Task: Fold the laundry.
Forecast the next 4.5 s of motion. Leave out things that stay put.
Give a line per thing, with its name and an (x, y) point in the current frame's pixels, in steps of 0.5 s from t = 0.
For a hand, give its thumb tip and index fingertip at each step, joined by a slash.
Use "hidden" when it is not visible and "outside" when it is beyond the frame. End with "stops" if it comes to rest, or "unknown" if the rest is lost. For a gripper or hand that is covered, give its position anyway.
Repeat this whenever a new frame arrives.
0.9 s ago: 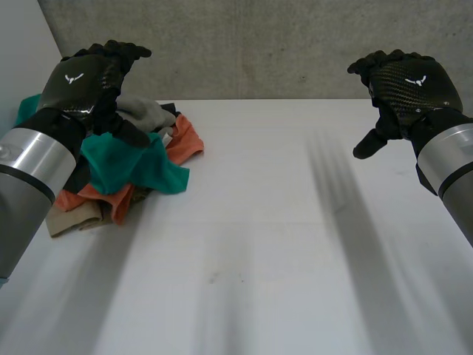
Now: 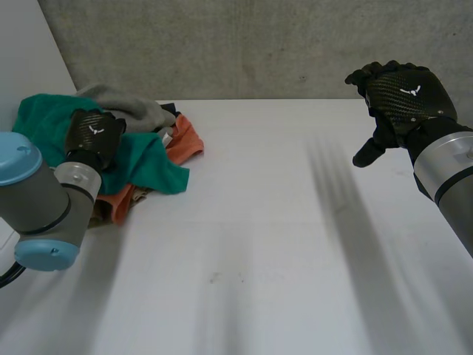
green towel: (101, 146) (139, 129) (185, 206) (194, 221) (194, 220) (220, 226) (236, 230) stops
left black robot hand: (115, 154)/(123, 126) (285, 127)/(306, 92) (216, 183)/(236, 114) (129, 253)/(147, 200) (96, 268)/(113, 224) (118, 288)/(143, 243) (132, 299)/(160, 254) (133, 297)/(159, 256) (135, 291)/(152, 251) (135, 283)/(152, 246)
right black robot hand: (356, 163)/(347, 81) (367, 145)/(359, 58) (373, 174)/(354, 93) (362, 265)/(322, 200) (358, 277)/(324, 241) (390, 250)/(364, 214) (408, 234)/(387, 199) (408, 236)/(387, 200) (407, 238)/(386, 202) (407, 240)/(387, 204)

